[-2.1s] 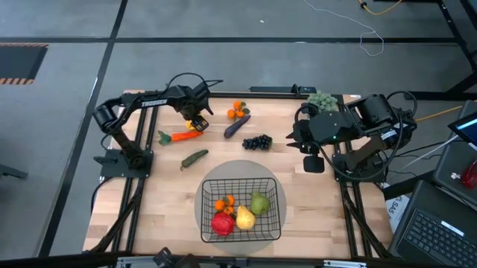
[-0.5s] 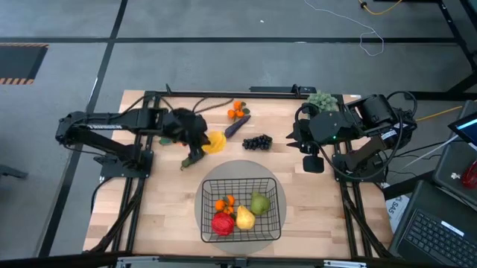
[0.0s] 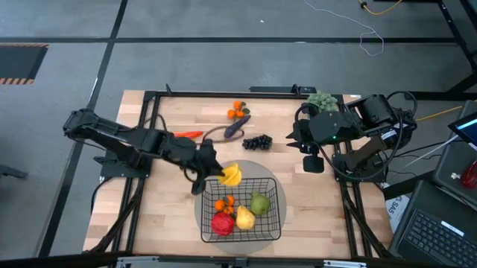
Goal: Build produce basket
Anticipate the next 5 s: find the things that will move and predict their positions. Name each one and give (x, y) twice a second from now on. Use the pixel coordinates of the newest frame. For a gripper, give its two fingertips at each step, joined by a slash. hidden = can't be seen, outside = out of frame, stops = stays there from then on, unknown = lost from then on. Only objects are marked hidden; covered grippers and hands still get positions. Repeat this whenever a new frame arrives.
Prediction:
yellow banana bunch: (230, 175) (234, 193) (233, 205) (232, 210) (232, 210) (235, 205) (239, 198) stops
robot's left gripper: (226, 173)/(226, 173) (231, 192)/(231, 192) (229, 203)/(229, 204) (228, 209)/(228, 209) (229, 209)/(229, 211) (229, 207)/(229, 212) (222, 205)/(221, 210) (217, 195)/(216, 200) (200, 186)/(199, 191) (190, 179)/(190, 184) (192, 175)/(192, 180)
robot's right gripper: (287, 146)/(287, 140) (287, 121)/(288, 115) (282, 101)/(285, 96) (268, 99)/(269, 94) (265, 100)/(266, 96) (263, 103)/(264, 98) (263, 103)/(264, 98) (256, 126)/(257, 119) (255, 132)/(256, 125) (275, 141)/(275, 133) (258, 143)/(259, 135)

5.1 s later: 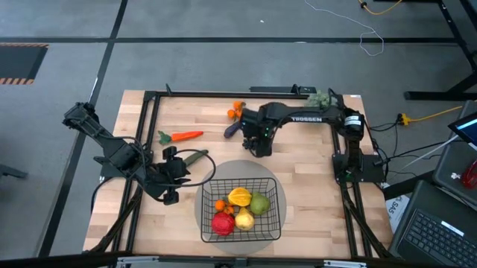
dark grape bunch: (257, 142) (257, 142) (256, 142) hidden (253, 190) (245, 208) (242, 219) stops
yellow pear: (245, 219) (245, 219) (245, 219) (245, 219) (245, 219) (245, 219) (251, 221) (256, 222) stops
robot's left gripper: (192, 175)/(192, 180) (192, 174)/(192, 179) (193, 173)/(193, 178) (193, 171)/(193, 176) (194, 169)/(194, 174) (194, 169)/(195, 174) (195, 169)/(195, 174) (195, 169)/(195, 174) (189, 150)/(192, 154) (188, 136)/(192, 141) (186, 133)/(190, 139)
robot's right gripper: (260, 144)/(260, 136) (257, 147)/(258, 139) (258, 144)/(258, 143) (271, 137)/(271, 136) (266, 177)/(266, 176) (251, 213)/(250, 209) (249, 214)/(246, 201) (259, 189)/(258, 172) (282, 147)/(284, 130) (284, 141)/(287, 125) (283, 149)/(285, 133)

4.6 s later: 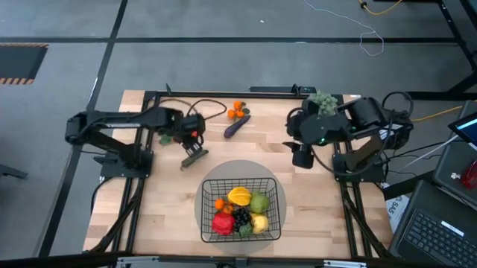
orange carrot: (180, 136) (180, 136) (179, 130) (178, 125) (177, 124) (175, 125) (168, 134) (206, 149) (224, 184) (228, 191) (241, 203)
robot's left gripper: (189, 135)/(193, 141) (187, 136)/(190, 142) (185, 137)/(188, 144) (182, 121)/(184, 128) (178, 120)/(180, 126) (177, 125)/(178, 127) (169, 128)/(171, 130) (213, 144)/(213, 147) (228, 185)/(227, 188) (234, 187)/(234, 191) (235, 185)/(235, 192)

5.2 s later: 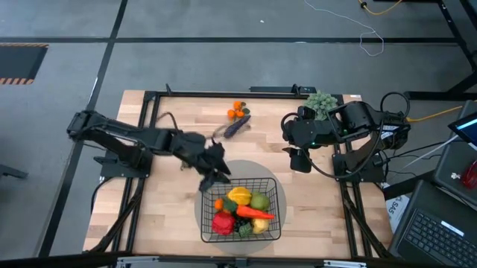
green cucumber: (194, 159) (194, 159) (194, 159) (194, 159) (194, 159) (195, 156) (200, 153) (218, 154) (236, 154) (238, 178) (240, 190)
robot's left gripper: (232, 176)/(231, 183) (195, 144)/(200, 150) (192, 147)/(194, 154) (190, 156)/(193, 162) (191, 161)/(194, 167) (191, 161)/(193, 164) (192, 149)/(194, 152) (206, 131)/(208, 135) (234, 155)/(235, 159) (238, 184)/(238, 189) (238, 190)/(238, 195)

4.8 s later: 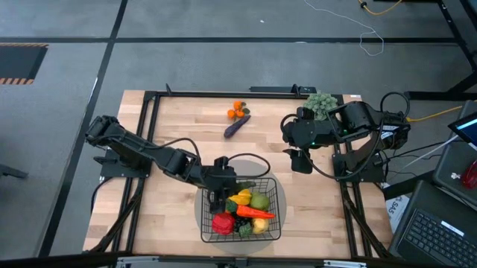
green cucumber: (239, 187) (240, 194) (240, 197) (239, 200) stops
robot's left gripper: (239, 188)/(238, 193) (237, 196)/(237, 201) (233, 193)/(234, 204) (215, 185)/(216, 197) (208, 162)/(209, 174) (209, 153)/(212, 164) (211, 152)/(213, 164) (210, 155)/(212, 167) (207, 155)/(208, 167) stops
robot's right gripper: (283, 152)/(285, 136) (283, 152)/(285, 136) (282, 142)/(285, 126) (270, 106)/(277, 94) (249, 98)/(255, 88) (244, 98)/(250, 89) (247, 97)/(249, 86) (243, 101)/(247, 92) (237, 109)/(245, 101) (237, 110)/(246, 104) (236, 112)/(242, 108)

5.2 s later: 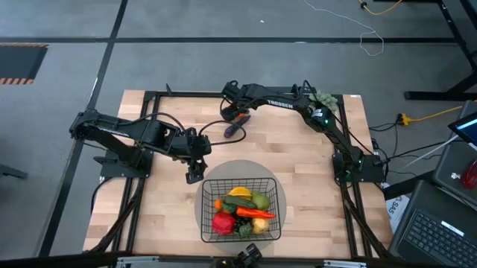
cluster of small oranges: (238, 111) (237, 113) (237, 113) (237, 113) (237, 113) (237, 113) (236, 113) (247, 115) (261, 125) (268, 162) (256, 189)
purple eggplant: (236, 127) (236, 127) (236, 127) (236, 127) (236, 127) (236, 127) (236, 127) (239, 130) (242, 134) stops
robot's left gripper: (206, 154)/(208, 166) (206, 154)/(208, 166) (206, 154)/(208, 166) (206, 154)/(208, 166) (206, 154)/(208, 166) (206, 154)/(208, 166) (206, 154)/(208, 166) (205, 155)/(208, 166) (203, 150)/(206, 162) (198, 143)/(202, 156) (196, 139)/(200, 152)
robot's right gripper: (235, 110)/(240, 107) (237, 112)/(240, 110) (239, 112)/(239, 112) (237, 113)/(241, 110) (233, 112)/(240, 107) (235, 112)/(237, 110) (235, 112)/(235, 112) (242, 113)/(242, 113) (267, 113)/(267, 113) (281, 159)/(281, 159) (263, 189)/(263, 189)

